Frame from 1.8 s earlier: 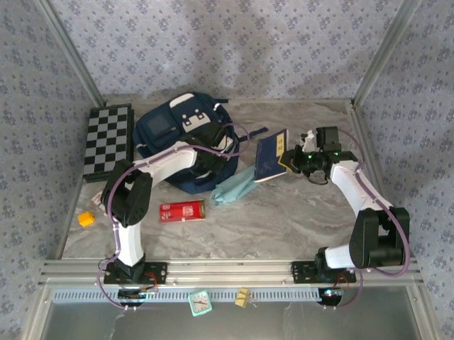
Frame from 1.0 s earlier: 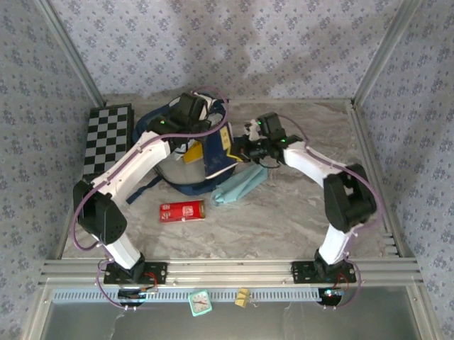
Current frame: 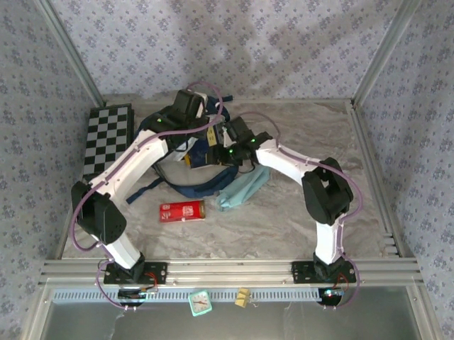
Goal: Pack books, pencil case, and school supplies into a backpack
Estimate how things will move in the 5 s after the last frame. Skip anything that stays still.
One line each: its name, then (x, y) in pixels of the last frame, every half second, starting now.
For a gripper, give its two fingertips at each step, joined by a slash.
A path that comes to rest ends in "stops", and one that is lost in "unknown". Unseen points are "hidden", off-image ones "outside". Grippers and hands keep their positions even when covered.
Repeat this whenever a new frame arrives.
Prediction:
navy blue backpack: (187, 145) (187, 145) (187, 145) (189, 145) (195, 144) (205, 141) (211, 139) (214, 135) (221, 132) (222, 131) (225, 130)
light blue fabric pencil case: (243, 187) (243, 187) (243, 187) (243, 187) (246, 188) (252, 190) stops
left gripper: (201, 128)/(199, 130) (200, 127)/(197, 129) (199, 126)/(196, 128) (162, 134)/(165, 142) (151, 140)/(156, 149) (159, 146)/(161, 150) (171, 149)/(165, 167) (177, 152)/(177, 156) (186, 154)/(185, 158) (189, 154)/(189, 158) (194, 154)/(193, 157)
right gripper: (208, 153)/(209, 160) (211, 154)/(212, 161) (214, 154)/(216, 161) (224, 148)/(224, 157) (236, 144)/(235, 152) (249, 141)/(249, 145) (256, 138)/(256, 141) (255, 132)/(255, 135) (257, 125)/(258, 131) (211, 160)/(214, 168) (201, 165)/(204, 175)

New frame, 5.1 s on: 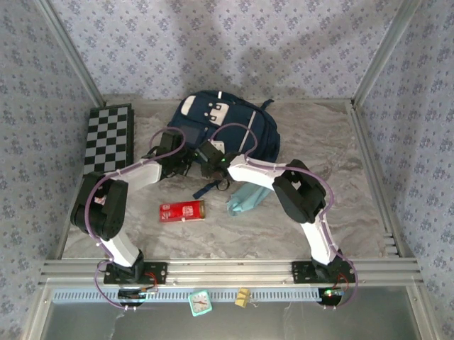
navy blue backpack: (226, 130) (227, 130) (226, 130) (223, 130) (219, 130) (216, 130) (216, 130) (215, 130) (211, 133) stops
left gripper: (194, 154)/(194, 157) (196, 154)/(196, 157) (195, 153)/(194, 157) (188, 150)/(187, 153) (180, 140)/(180, 143) (187, 139)/(184, 150) (208, 153)/(201, 175) (206, 159)/(204, 163) (195, 153)/(194, 157) (182, 144)/(182, 147) (179, 140)/(167, 164)
right gripper: (201, 165)/(204, 175) (205, 166)/(209, 174) (210, 170)/(215, 179) (221, 175)/(225, 184) (223, 177)/(227, 183) (216, 179)/(219, 183) (214, 180)/(217, 182) (215, 179)/(218, 182) (224, 182)/(226, 185) (228, 176)/(231, 179) (221, 178)/(224, 181)

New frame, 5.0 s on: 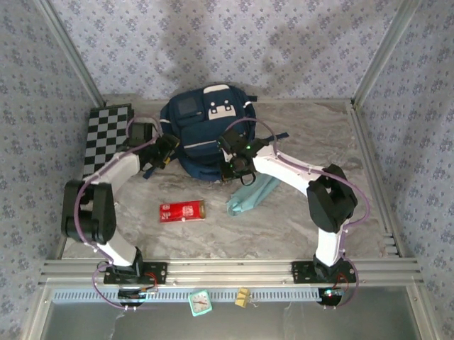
left gripper: (179, 140)/(167, 164) (201, 156)/(190, 182) (205, 161)/(198, 179) (201, 164)/(200, 168) (189, 160)/(188, 163) (177, 152)/(175, 157) (186, 160)/(178, 178) (193, 160)/(185, 181) (200, 156)/(193, 179) (200, 163)/(198, 171) (189, 163)/(187, 166)
right gripper: (221, 178)/(224, 181) (220, 181)/(223, 184) (220, 181)/(223, 184) (221, 181)/(224, 184) (225, 180)/(227, 183) (212, 183)/(215, 185) (211, 182)/(214, 184) (210, 181)/(213, 184) (209, 181)/(212, 184) (209, 181)/(212, 184) (224, 186)/(227, 189)

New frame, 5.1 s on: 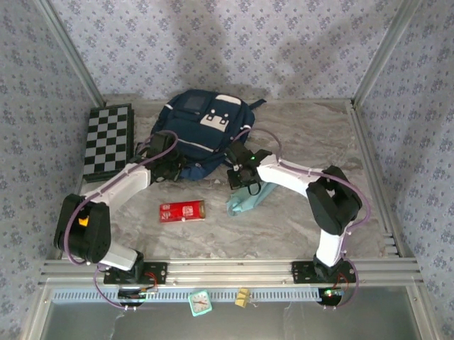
left gripper: (184, 163)/(183, 166) (184, 163)/(183, 166) (184, 163)/(182, 166) (184, 163)/(182, 166) (184, 163)/(182, 166) (183, 163)/(181, 167) (175, 164)/(174, 167) (172, 162)/(170, 166) (174, 156)/(170, 163) (184, 163)/(181, 171) (189, 173)/(187, 176)
right gripper: (231, 186)/(233, 189) (211, 178)/(218, 185) (196, 172)/(206, 182) (197, 173)/(206, 182) (198, 174)/(205, 182) (207, 175)/(214, 183) (223, 168)/(230, 175) (234, 168)/(237, 173) (231, 151)/(234, 161) (233, 135)/(241, 146) (229, 137)/(239, 146)

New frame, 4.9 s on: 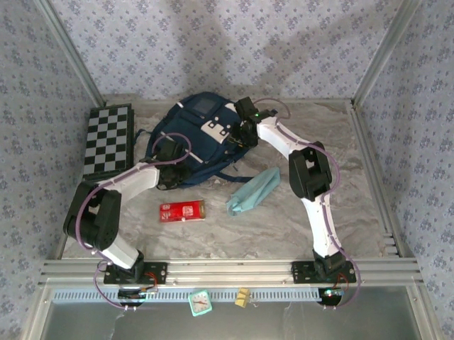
navy blue backpack: (199, 139) (198, 139) (203, 136) (214, 131) (214, 132) (214, 132) (215, 132) (215, 132) (216, 132) (220, 132) (221, 132)
left gripper: (189, 173)/(187, 176) (189, 172)/(187, 176) (192, 167)/(189, 171) (196, 154)/(194, 158) (230, 145)/(225, 152) (236, 148)/(233, 152) (228, 149)/(226, 152) (220, 149)/(219, 153) (213, 151)/(212, 154) (209, 157)/(208, 160) (204, 162)/(202, 165)
right gripper: (230, 137)/(240, 146) (229, 135)/(237, 143) (237, 134)/(239, 137) (240, 136)/(242, 139) (240, 135)/(242, 138) (240, 135)/(242, 138) (239, 134)/(241, 137) (239, 134)/(241, 137) (239, 133)/(242, 136) (244, 129)/(250, 137) (243, 130)/(252, 141)

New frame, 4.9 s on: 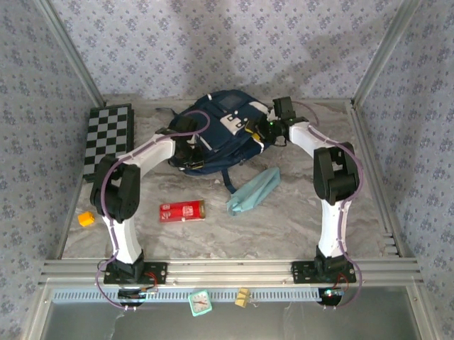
navy blue backpack: (221, 132) (221, 132) (221, 132) (221, 132) (223, 132) (233, 132) (232, 133) (228, 132) stops
left gripper: (204, 161)/(202, 164) (204, 164)/(203, 166) (206, 164)/(204, 167) (204, 164)/(201, 167) (214, 174)/(211, 178) (221, 166)/(218, 169) (218, 157)/(215, 161) (218, 157)/(215, 161) (228, 155)/(224, 159) (226, 158)/(222, 162) (224, 160)/(220, 164)
right gripper: (245, 128)/(255, 139) (232, 139)/(243, 149) (216, 144)/(228, 157) (219, 147)/(229, 159) (232, 144)/(236, 149) (240, 142)/(250, 151) (231, 143)/(243, 155) (231, 144)/(236, 150) stops

